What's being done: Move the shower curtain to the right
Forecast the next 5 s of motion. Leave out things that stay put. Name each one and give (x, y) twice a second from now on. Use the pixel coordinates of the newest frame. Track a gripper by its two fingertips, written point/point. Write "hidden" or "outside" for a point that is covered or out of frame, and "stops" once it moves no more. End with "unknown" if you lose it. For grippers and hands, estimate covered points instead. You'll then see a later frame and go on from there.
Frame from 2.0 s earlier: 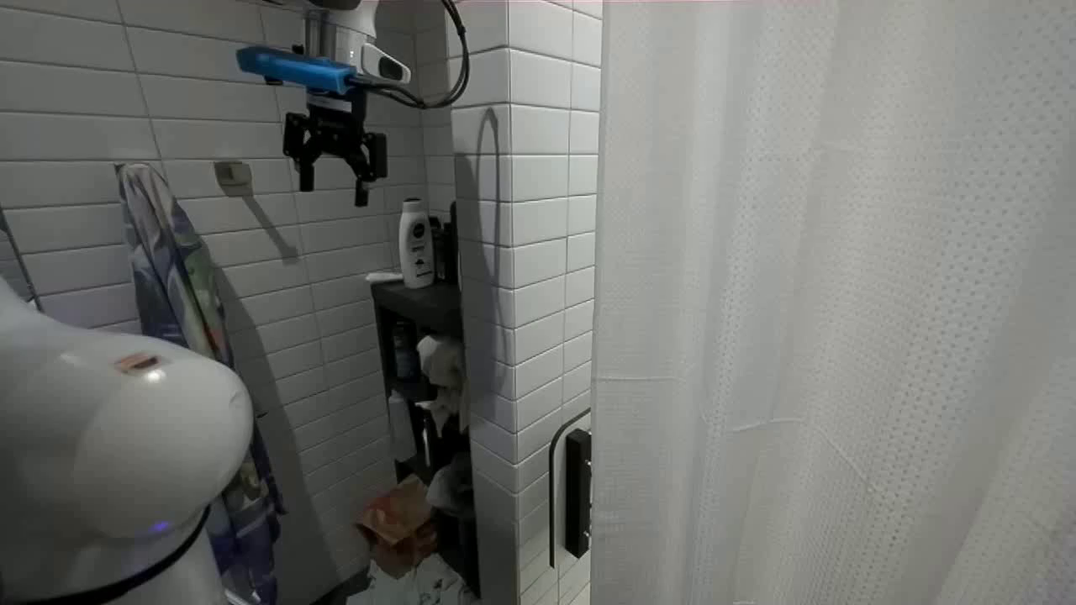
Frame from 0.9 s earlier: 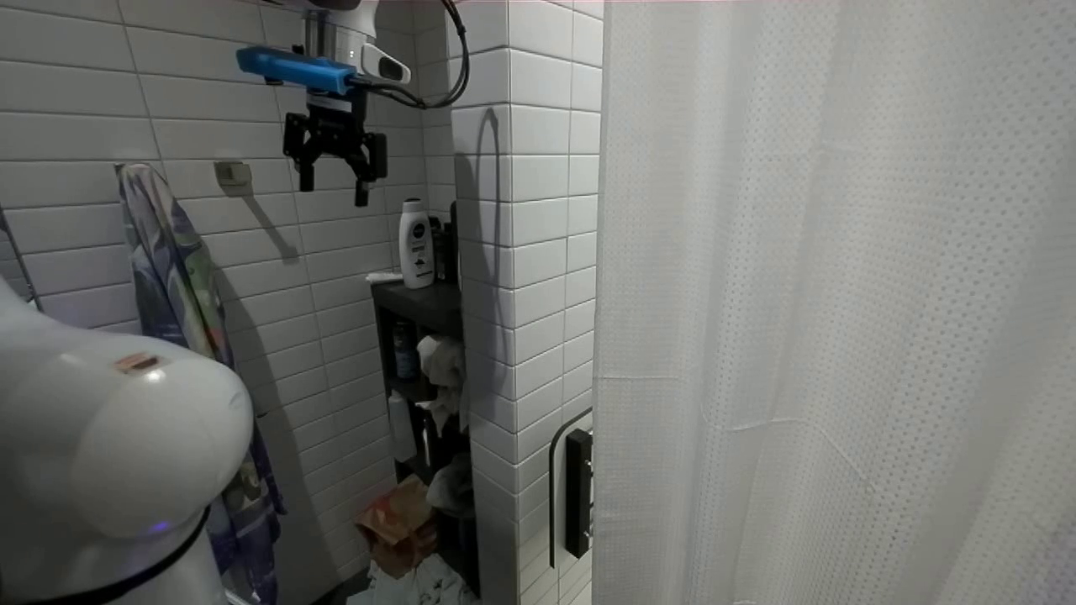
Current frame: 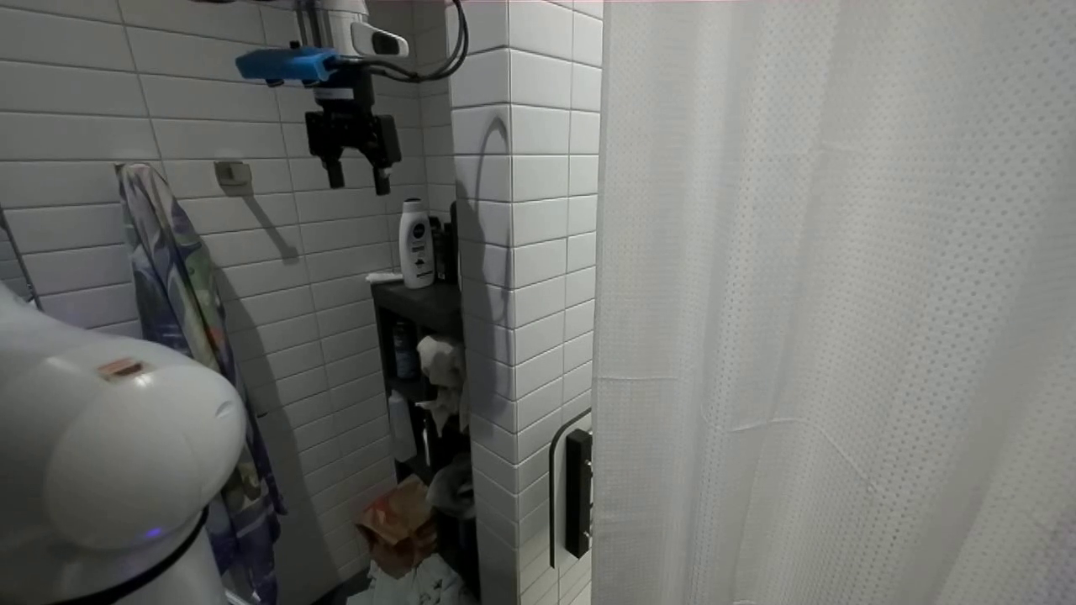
gripper: (384, 195)/(341, 189) (413, 181)/(379, 182) (460, 167)/(436, 172) (512, 190)/(488, 186) (551, 188)/(524, 182) (575, 161)/(540, 172) (591, 171)/(554, 186) (625, 187)/(584, 204) (643, 173)/(600, 192) (623, 183)/(581, 195) (626, 188)/(591, 197)

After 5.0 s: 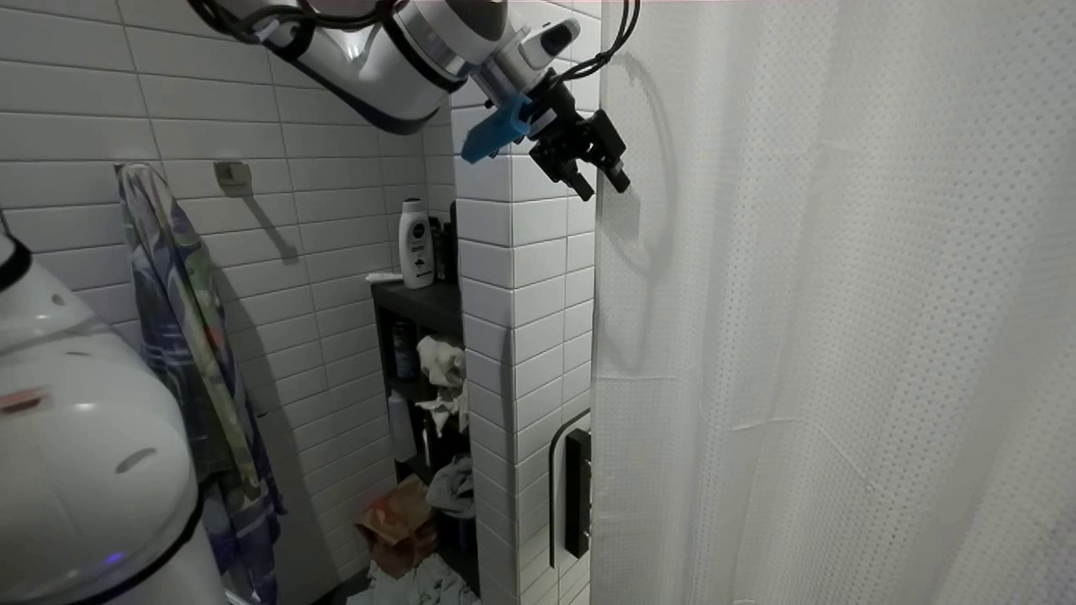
white shower curtain: (836, 302) (841, 303) (850, 305) (878, 312) (923, 328) (949, 341) (985, 366) (1022, 432) hidden hidden hidden
gripper: (626, 188)/(591, 197) (618, 194)/(607, 197) (624, 194)/(623, 194) (704, 186)/(703, 186) (850, 185)/(848, 185) (937, 223)/(935, 222) (1029, 232)/(1027, 231) outside outside outside outside

